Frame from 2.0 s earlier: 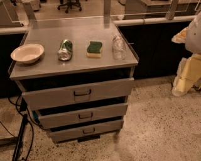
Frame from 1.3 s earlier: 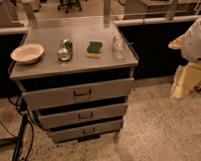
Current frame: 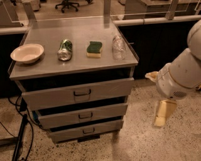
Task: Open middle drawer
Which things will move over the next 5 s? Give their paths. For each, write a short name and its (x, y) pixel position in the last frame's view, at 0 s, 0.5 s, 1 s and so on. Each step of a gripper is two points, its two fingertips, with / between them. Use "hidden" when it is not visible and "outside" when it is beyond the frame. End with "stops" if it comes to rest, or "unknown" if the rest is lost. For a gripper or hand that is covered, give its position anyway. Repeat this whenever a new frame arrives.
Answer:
robot gripper: (146, 76)/(156, 126) (138, 83)/(148, 130) (130, 90)/(140, 134) (122, 96)/(131, 137) (113, 101)/(120, 139) (110, 108)/(114, 144) (109, 113)/(110, 146) (109, 111)/(108, 142) (109, 108)/(107, 139) (109, 103)/(106, 130) (108, 104)/(105, 130)

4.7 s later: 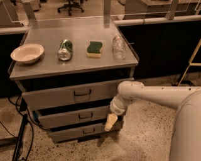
gray drawer with black handle: (83, 111) (83, 111) (83, 111) (83, 111) (83, 111) (83, 115) (84, 119) (84, 122) (85, 124) (85, 126) (86, 129)
robot gripper: (109, 103)/(106, 130) (107, 104)/(104, 130) (106, 104)/(103, 128) (106, 104)/(102, 128) (105, 105)/(101, 128) (106, 110)/(103, 133) (107, 115)/(104, 139) (107, 119)/(105, 142) (109, 122)/(107, 148) (112, 127)/(109, 155) (114, 130)/(112, 158)

